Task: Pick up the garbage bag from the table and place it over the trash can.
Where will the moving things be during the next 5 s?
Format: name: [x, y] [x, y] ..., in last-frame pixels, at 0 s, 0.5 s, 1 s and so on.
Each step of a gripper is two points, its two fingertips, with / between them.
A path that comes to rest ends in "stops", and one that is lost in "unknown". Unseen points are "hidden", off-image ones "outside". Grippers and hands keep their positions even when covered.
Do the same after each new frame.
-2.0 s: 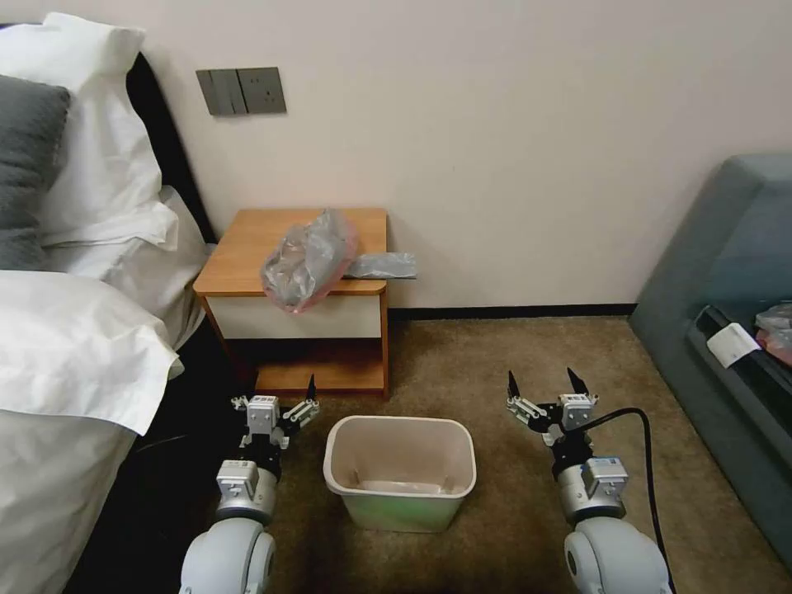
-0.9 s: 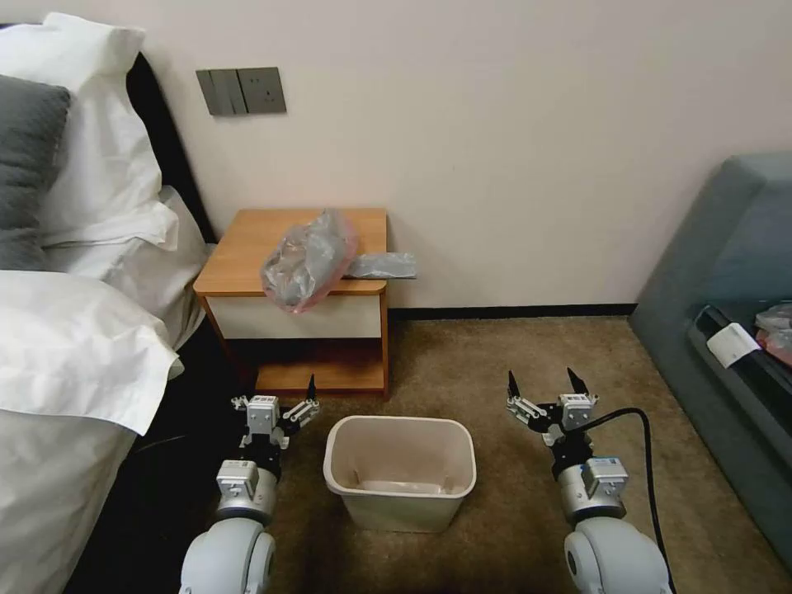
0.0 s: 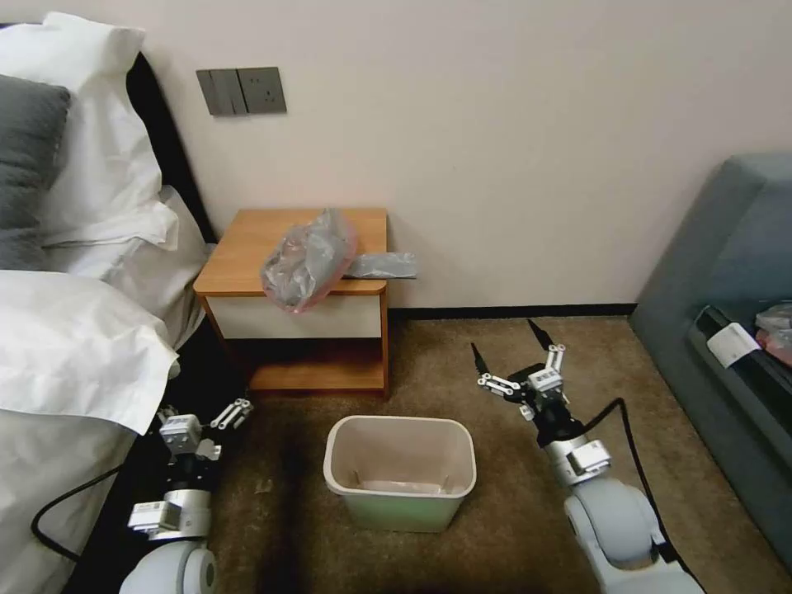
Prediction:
gray plastic garbage bag: [322, 260] [322, 260] [322, 260] [322, 260] [322, 260] [323, 292] [324, 323] [325, 355] [330, 444] [331, 472] [332, 469]
robot's left gripper: [182, 374]/[241, 368] [189, 383]/[248, 378] [192, 390]/[250, 384] [194, 394]/[251, 387] [189, 399]/[245, 389] [188, 399]/[244, 389] [151, 402]/[209, 386] [150, 397]/[207, 381] [162, 399]/[218, 384] [171, 398]/[226, 384] [181, 397]/[235, 384]
robot's right gripper: [530, 323]/[475, 346] [473, 281]/[441, 322] [426, 249]/[412, 289] [409, 245]/[398, 281] [398, 261]/[394, 274] [398, 268]/[398, 268] [407, 302]/[407, 302] [407, 355]/[407, 355] [407, 432]/[407, 432] [411, 434]/[409, 440] [430, 416]/[421, 451]

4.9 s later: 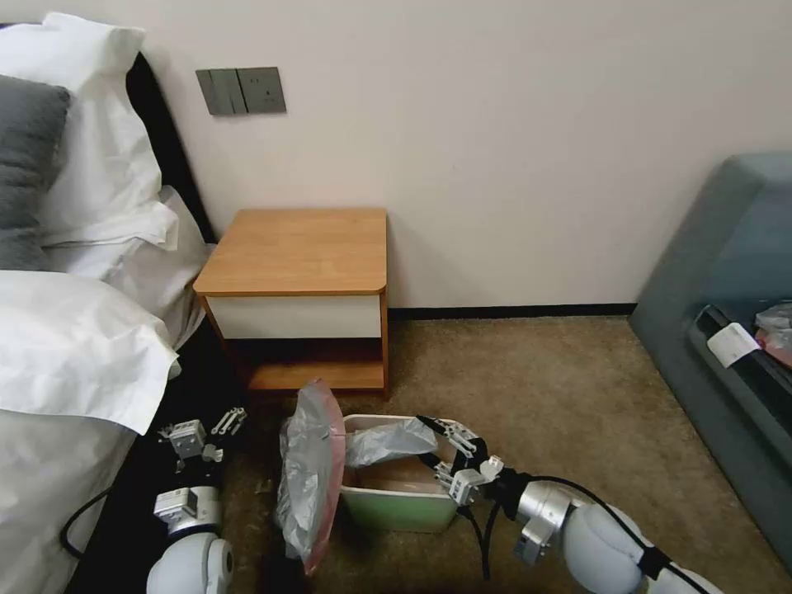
gray plastic garbage bag: [332, 469] [334, 470] [343, 471] [344, 472] [350, 476] [354, 479] [354, 479] [355, 480] [354, 480] [353, 480] [349, 473]
robot's left gripper: [178, 397]/[232, 384] [190, 395]/[243, 383] [172, 372]/[230, 360] [265, 371]/[314, 366] [302, 404]/[345, 398] [304, 421]/[347, 413] [302, 420]/[346, 412] [310, 438]/[351, 430] [312, 441]/[346, 434] [321, 448]/[338, 445] [329, 447]/[334, 446]
robot's right gripper: [423, 418]/[415, 447] [469, 404]/[458, 459] [486, 346]/[458, 397] [484, 332]/[445, 374] [489, 339]/[453, 380] stops

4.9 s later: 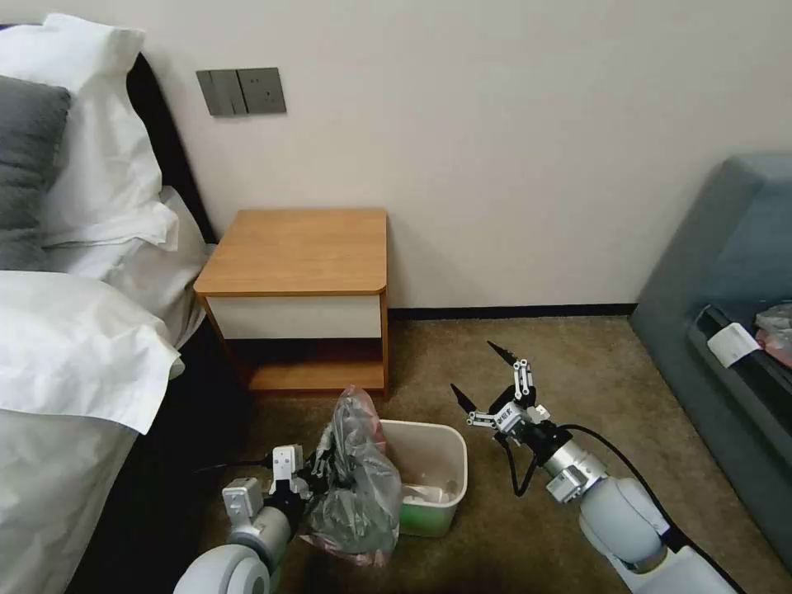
gray plastic garbage bag: [351, 480] [342, 443] [337, 424] [336, 418] [334, 411] [335, 413] [335, 415] [334, 411] [340, 401] [344, 390] [336, 380]
pale green trash can: [392, 476] [377, 430] [370, 408] [368, 404] [367, 399] [368, 399] [369, 399] [364, 398] [351, 396] [338, 393] [329, 381]
robot's left gripper: [328, 448]/[334, 447] [311, 413]/[316, 412] [284, 381]/[290, 381] [293, 379]/[300, 379] [292, 376]/[298, 376] [293, 378]/[299, 378] [295, 378]/[301, 377] [285, 381]/[291, 381] [276, 380]/[282, 380] [258, 375]/[264, 375] [245, 370]/[251, 368]
robot's right gripper: [491, 344]/[454, 386] [487, 328]/[436, 363] [396, 365]/[343, 387] [373, 388]/[324, 398] [364, 382]/[318, 385] [348, 382]/[320, 387] [339, 384]/[337, 384] [352, 368]/[352, 368] [396, 341]/[396, 341] [419, 341]/[419, 341] [436, 352]/[419, 357]

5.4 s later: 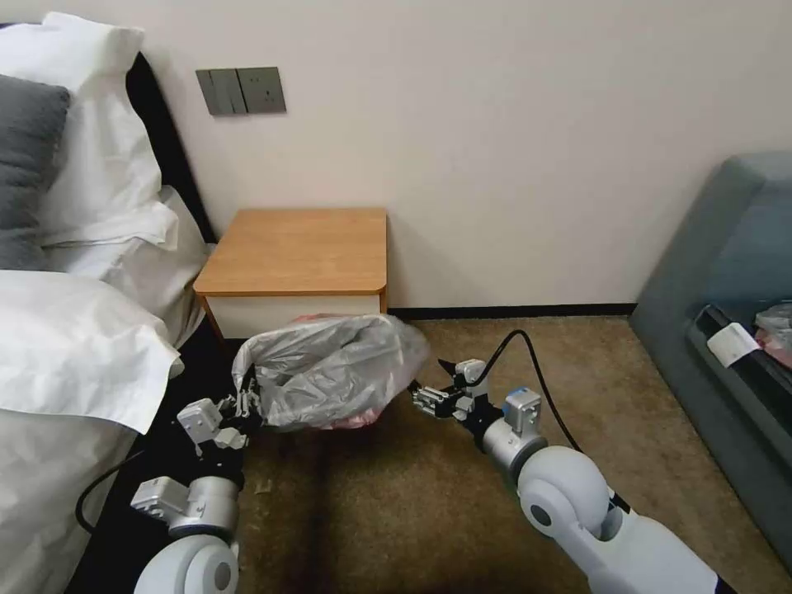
gray plastic garbage bag: [330, 371] [315, 367] [313, 360] [313, 359] [312, 360] [320, 361] [329, 363] [338, 365] [344, 368] [342, 378] [339, 388]
pale green trash can: [322, 372] [309, 368] [307, 364] [307, 363] [307, 364] [315, 365] [325, 366] [335, 367] [342, 369] [339, 380] [337, 392]
robot's left gripper: [245, 366]/[250, 364] [229, 367]/[234, 365] [231, 364]/[236, 362] [232, 365]/[237, 362] [232, 367]/[236, 364] [228, 363]/[233, 359] [244, 368]/[248, 365] [263, 367]/[267, 364] [264, 364]/[268, 361] [247, 378]/[252, 375] [249, 385]/[254, 383]
robot's right gripper: [442, 363]/[405, 375] [464, 369]/[420, 365] [413, 353]/[395, 322] [395, 344]/[382, 324] [391, 335]/[389, 332] [392, 341]/[392, 341] [417, 346]/[417, 345] [425, 365]/[425, 365] [441, 385]/[439, 385] [504, 378]/[474, 387] [521, 343]/[465, 353]

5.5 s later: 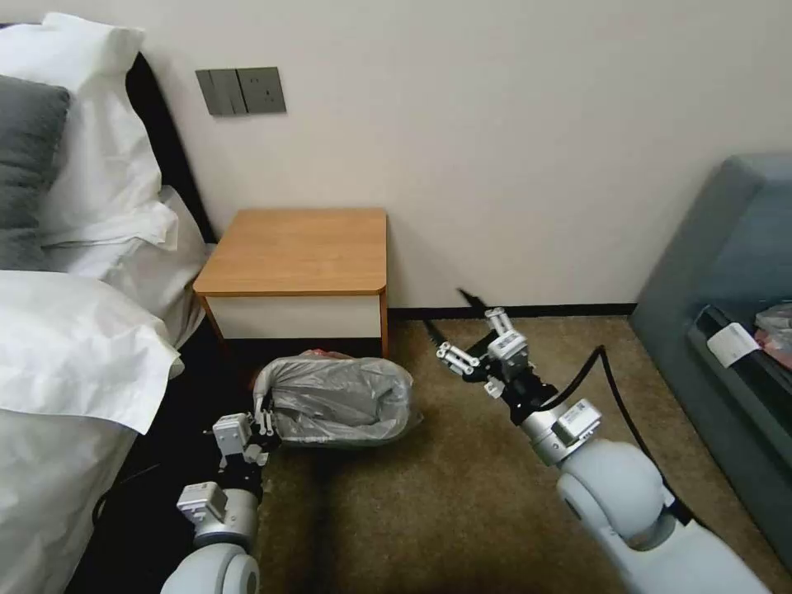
gray plastic garbage bag: [337, 398] [339, 403] [343, 402] [349, 402] [356, 404] [363, 407] [372, 417] [383, 428] [389, 438] stops
pale green trash can: [334, 403] [339, 408] [344, 407] [349, 407] [355, 409] [361, 412] [368, 422] [374, 435] [378, 447] stops
robot's left gripper: [263, 387]/[269, 386] [270, 387]/[276, 387] [273, 385]/[279, 385] [283, 384]/[289, 384] [302, 386]/[308, 386] [302, 389]/[308, 389] [289, 391]/[295, 389] [306, 416]/[311, 415] [312, 430]/[317, 428] [309, 434]/[325, 429] [296, 438]/[334, 427]
robot's right gripper: [454, 297]/[421, 323] [382, 358]/[380, 364] [343, 389]/[343, 389] [338, 403]/[338, 404] [326, 420]/[326, 420] [325, 424]/[325, 424] [353, 383]/[353, 383] [423, 327]/[404, 345] [452, 334]/[408, 360] [446, 341]/[401, 369] [451, 346]/[404, 371]

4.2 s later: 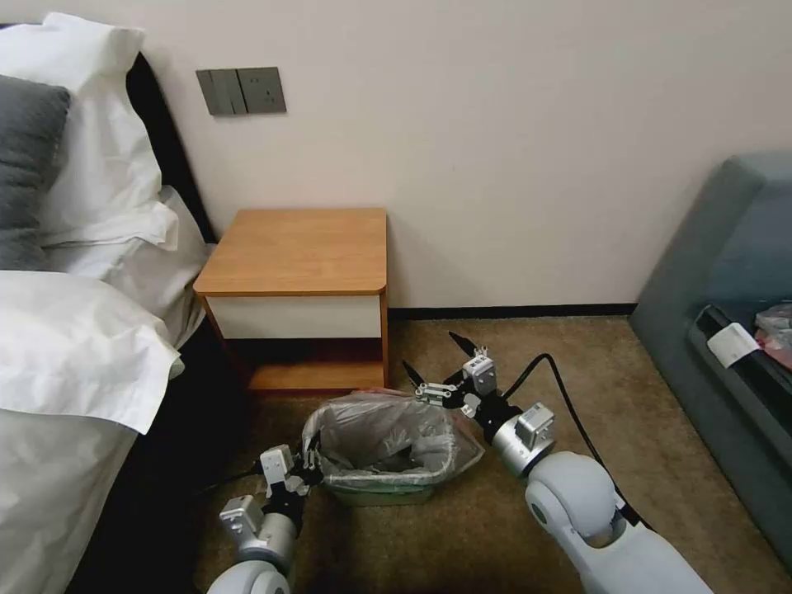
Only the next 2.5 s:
robot's left gripper: [313, 433]/[318, 431] [302, 434]/[328, 426] [293, 436]/[333, 426] [263, 396]/[307, 393] [250, 389]/[296, 385] [251, 389]/[297, 385]
robot's right gripper: [451, 336]/[405, 363] [450, 344]/[404, 370] [449, 346]/[403, 371] [470, 363]/[421, 380] [504, 369]/[452, 380] [508, 369]/[455, 381]

